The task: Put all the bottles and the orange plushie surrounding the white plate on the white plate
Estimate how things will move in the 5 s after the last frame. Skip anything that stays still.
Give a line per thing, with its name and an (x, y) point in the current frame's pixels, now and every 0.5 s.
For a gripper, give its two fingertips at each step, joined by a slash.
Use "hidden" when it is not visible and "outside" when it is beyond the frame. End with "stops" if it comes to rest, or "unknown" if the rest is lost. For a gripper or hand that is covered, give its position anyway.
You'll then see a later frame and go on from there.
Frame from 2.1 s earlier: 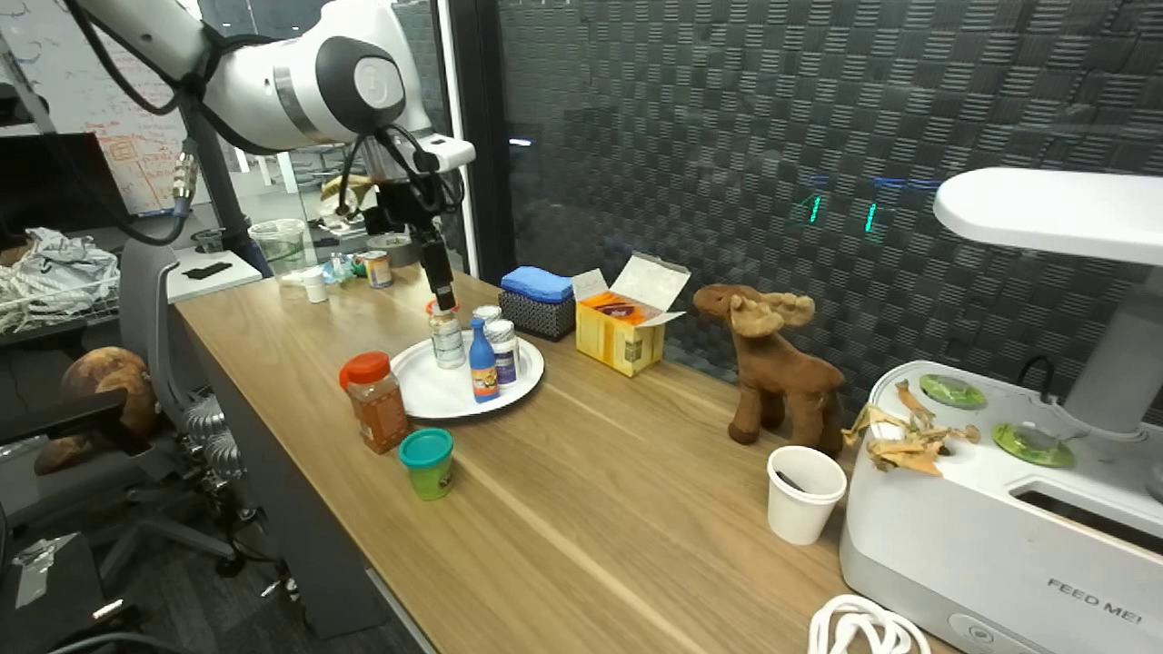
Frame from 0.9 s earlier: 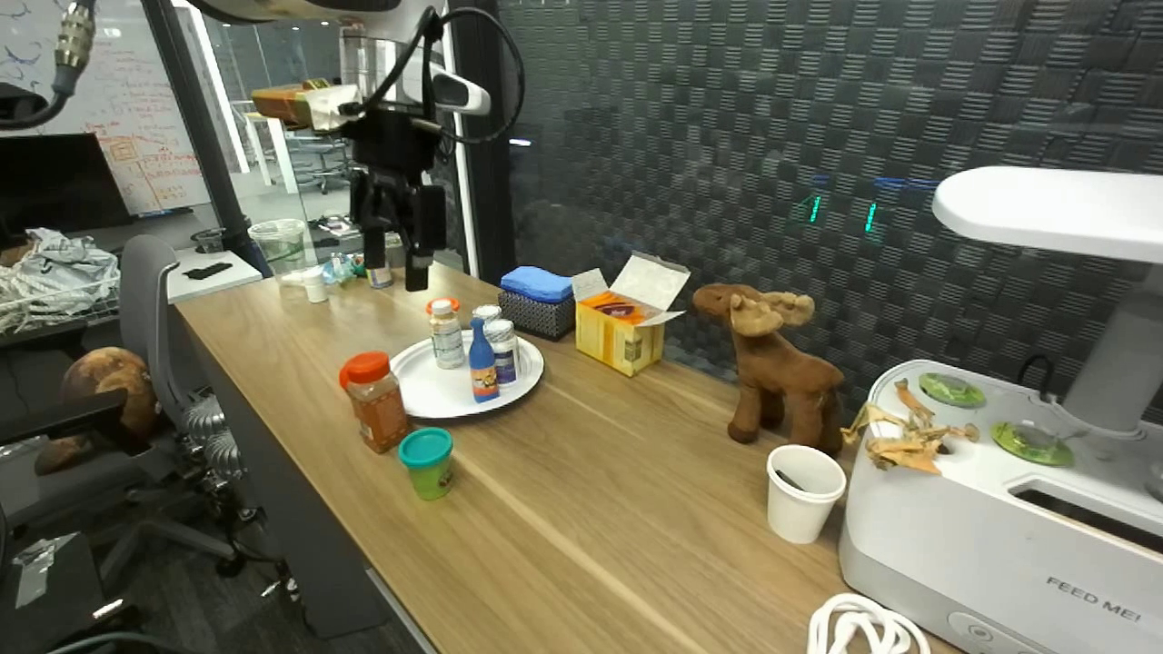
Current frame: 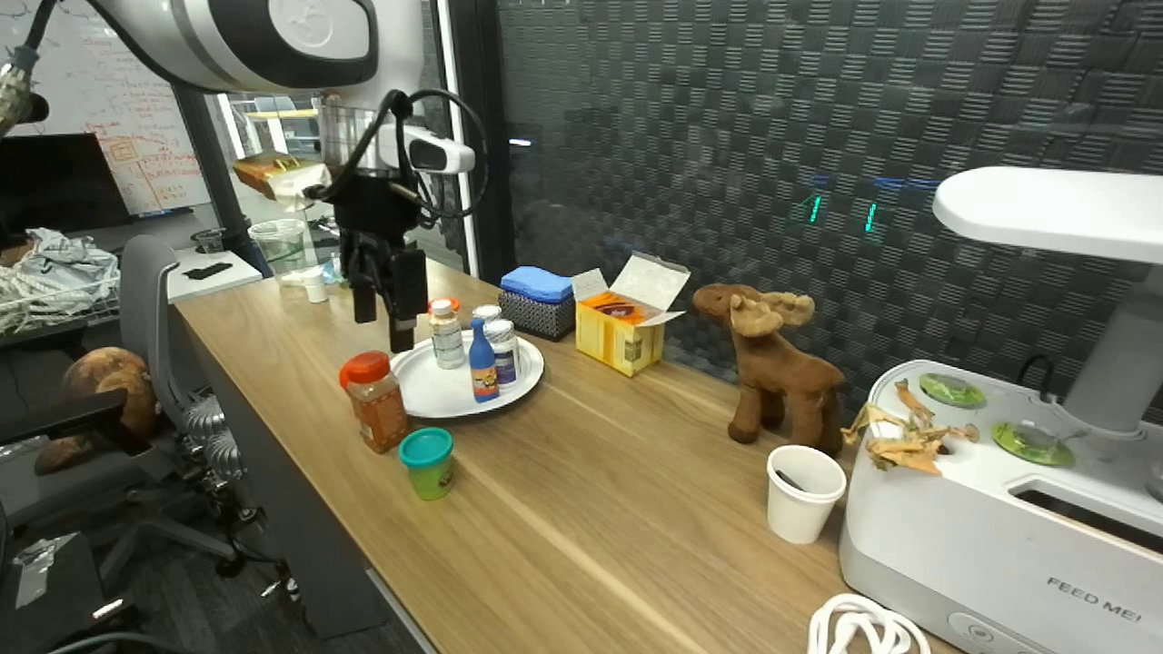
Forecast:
spice jar with red lid: (378, 403) (378, 403) (378, 403) (378, 403) (379, 403) (377, 385) (361, 364) (368, 352) (390, 345) (412, 340) (432, 340)
gripper: (403, 349)/(368, 323) (382, 376)/(348, 349) (368, 379)/(333, 354) (369, 382)/(338, 361) (368, 382)/(348, 370) (370, 362)/(349, 354) (348, 334)/(326, 330) (354, 328)/(335, 321) (385, 320)/(368, 312) (403, 320)/(385, 312) (417, 325)/(399, 319)

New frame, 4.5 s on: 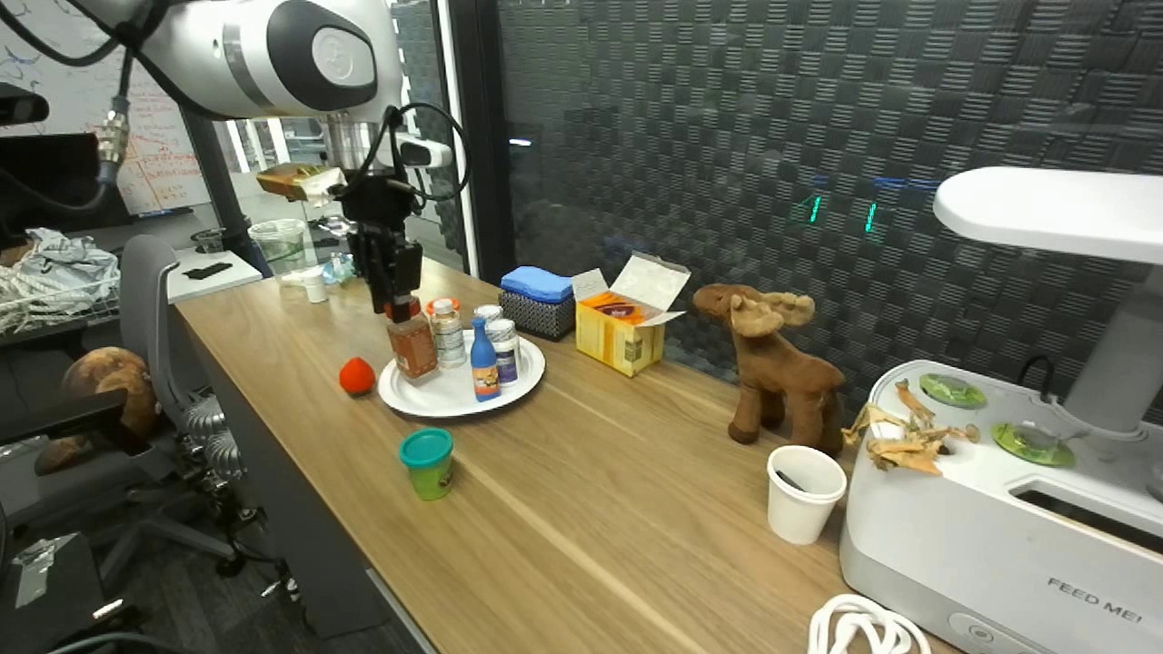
spice jar with red lid: (411, 340) (431, 340) (449, 340) (463, 340) (466, 340) (467, 340) (467, 340) (467, 340) (467, 340) hidden hidden
gripper: (402, 320)/(385, 312) (415, 325)/(397, 319) (443, 320)/(427, 313) (456, 323)/(440, 316) (463, 319)/(440, 307) (480, 292)/(451, 278) (487, 360)/(463, 332) (472, 392)/(451, 353) (466, 400)/(445, 361) (470, 413)/(449, 372) (471, 465)/(450, 414)

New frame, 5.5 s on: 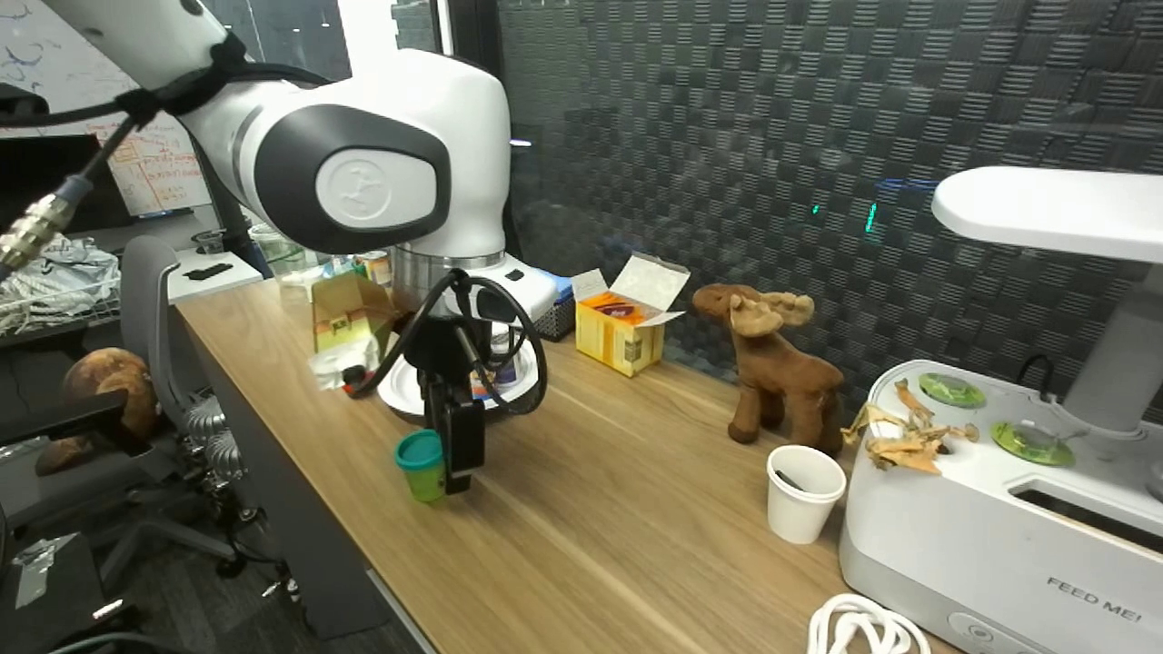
green tub with teal lid: (423, 465) (422, 467) (423, 467) (428, 448) (417, 423) (408, 396) (412, 377) (424, 371) (433, 372) (443, 374) (443, 374)
gripper: (457, 488)/(435, 434) (443, 498)/(421, 442) (424, 495)/(410, 459) (431, 473)/(420, 446) (412, 440)/(404, 416) (409, 414)/(401, 392) (408, 390)/(401, 370) (426, 389)/(419, 369) (438, 392)/(430, 372) (445, 385)/(430, 347) (431, 363)/(417, 327)

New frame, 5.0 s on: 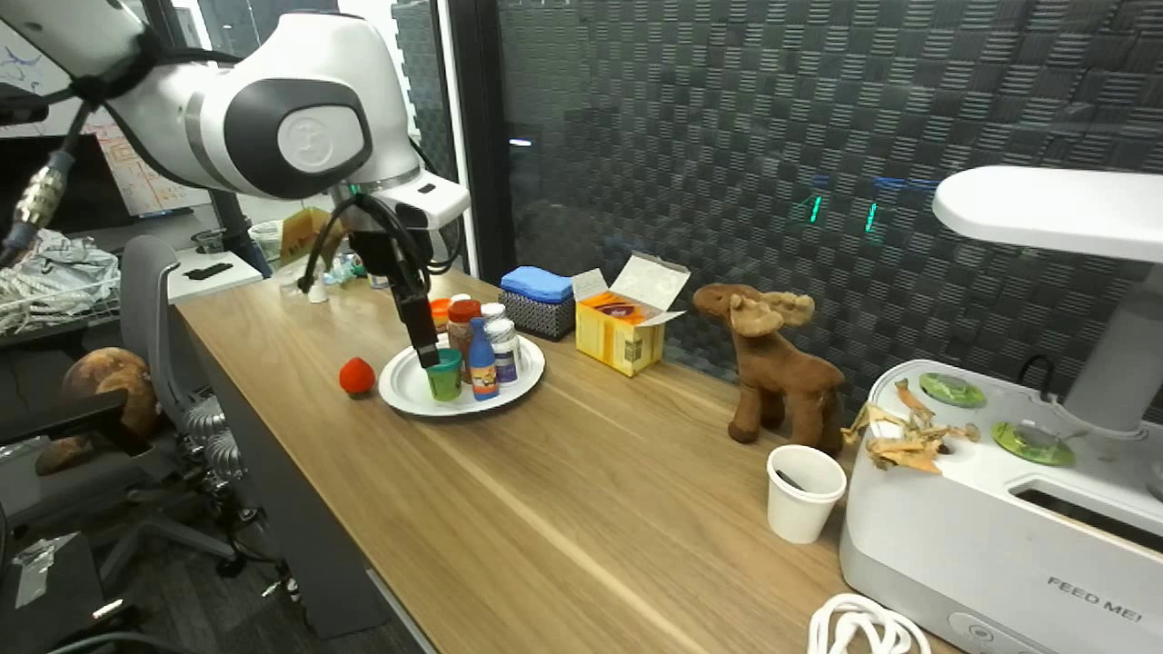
gripper: (431, 363)/(417, 327) (411, 362)/(398, 329) (411, 366)/(399, 333) (369, 295)/(343, 279) (365, 291)/(321, 287) (429, 283)/(385, 290) (454, 266)/(409, 276) (471, 287)/(426, 297) (479, 301)/(435, 308) (489, 290)/(444, 297) (474, 304)/(425, 307)

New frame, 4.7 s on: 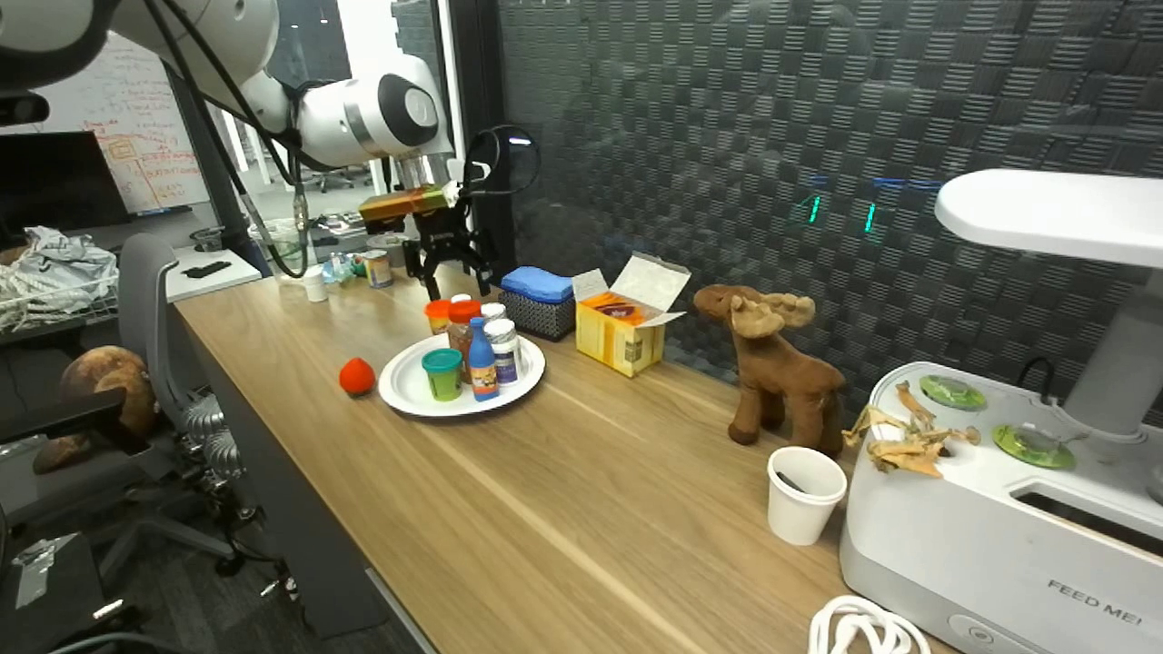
yellow tub with orange lid: (442, 318) (440, 320) (438, 320) (436, 312) (436, 298) (434, 289) (423, 323) (429, 329) (430, 336) (433, 343) (436, 345)
gripper: (486, 294)/(439, 300) (471, 305)/(422, 308) (469, 310)/(426, 312) (454, 310)/(426, 311) (454, 291)/(426, 292) (454, 280)/(425, 284) (443, 312)/(413, 318) (446, 317)/(416, 325) (449, 322)/(418, 334) (453, 324)/(411, 341) (460, 306)/(405, 331)

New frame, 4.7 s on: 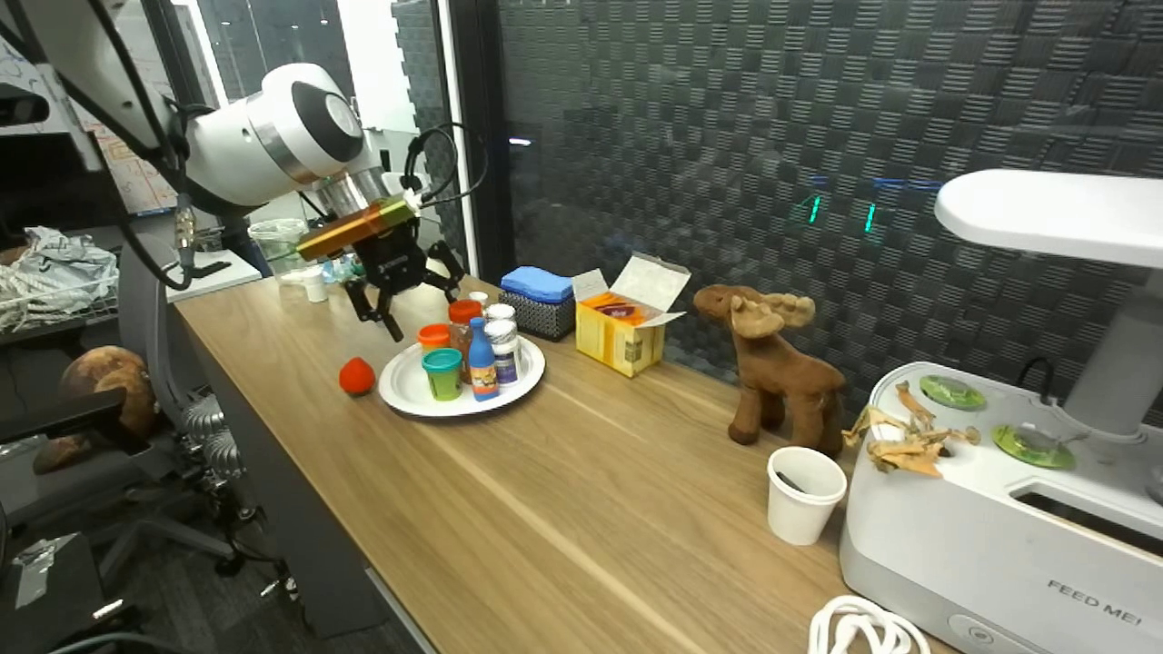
round orange plushie: (356, 376) (356, 376) (356, 376) (356, 376) (356, 376) (356, 377) (356, 378) (359, 370) (363, 356) (372, 346) (398, 351)
gripper: (457, 313)/(404, 337) (461, 303)/(406, 327) (444, 280)/(389, 292) (410, 271)/(369, 273) (353, 341)/(327, 330) (345, 386)/(323, 368) (353, 382)/(332, 362) (367, 380)/(354, 368) (368, 375)/(359, 366) (387, 348)/(379, 339) (409, 352)/(403, 345)

